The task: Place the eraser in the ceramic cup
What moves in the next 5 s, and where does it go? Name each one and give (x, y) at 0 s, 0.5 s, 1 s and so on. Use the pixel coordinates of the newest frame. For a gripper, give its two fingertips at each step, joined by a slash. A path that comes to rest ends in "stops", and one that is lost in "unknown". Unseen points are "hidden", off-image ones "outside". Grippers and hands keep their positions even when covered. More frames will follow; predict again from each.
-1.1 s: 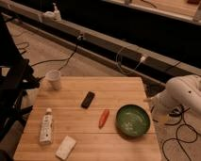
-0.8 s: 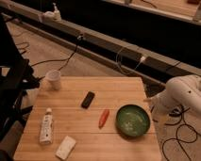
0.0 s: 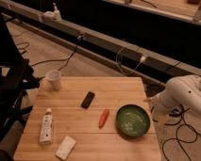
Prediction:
robot's right gripper: (158, 125)/(145, 102) (156, 122)/(143, 100) (133, 112)/(119, 94) (124, 111)/(109, 93) (118, 105)/(102, 88) (102, 102)/(86, 88) (93, 102)/(77, 89) (95, 100)/(79, 88) (96, 101)/(82, 89) (98, 102)/(86, 91) (93, 99)/(89, 96)

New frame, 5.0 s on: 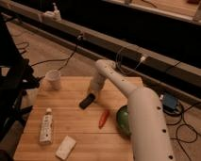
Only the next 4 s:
black eraser: (87, 101) (81, 93) (77, 86) (75, 79) (70, 72) (61, 66) (59, 66) (56, 69) (52, 72)
robot's right gripper: (93, 99)/(89, 96) (89, 94)/(86, 91) (83, 80)/(80, 77) (82, 79)/(79, 76) (78, 70)/(75, 66) (69, 65)/(67, 61) (69, 65)/(67, 61) (64, 70)/(58, 61) (64, 77)/(53, 61)

